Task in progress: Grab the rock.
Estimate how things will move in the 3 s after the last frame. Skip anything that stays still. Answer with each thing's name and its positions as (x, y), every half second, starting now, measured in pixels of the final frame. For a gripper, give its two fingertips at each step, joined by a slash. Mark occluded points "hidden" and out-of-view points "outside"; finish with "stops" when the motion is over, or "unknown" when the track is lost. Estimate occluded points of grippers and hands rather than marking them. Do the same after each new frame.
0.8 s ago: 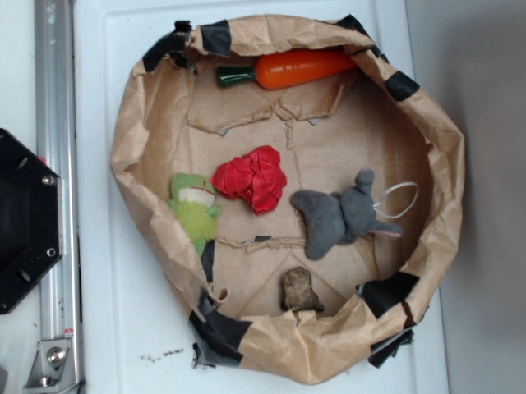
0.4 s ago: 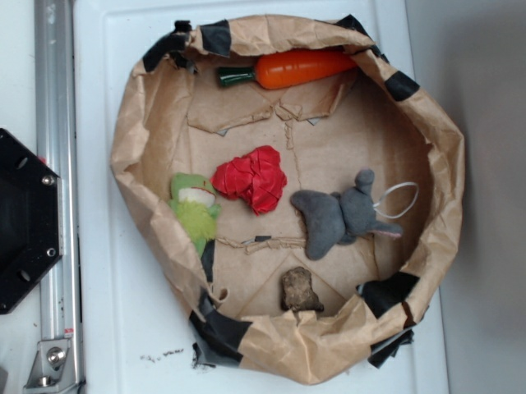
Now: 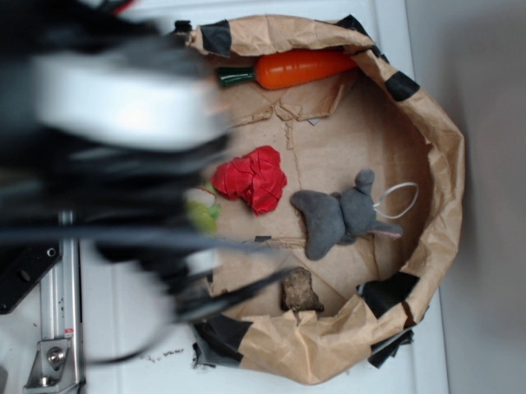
black robot gripper: (111, 168)/(181, 160) (248, 161)/(321, 153) (259, 216)/(325, 208) (260, 264)/(317, 257) (279, 275)/(320, 270) (318, 196)/(353, 190) (331, 133)/(370, 126)

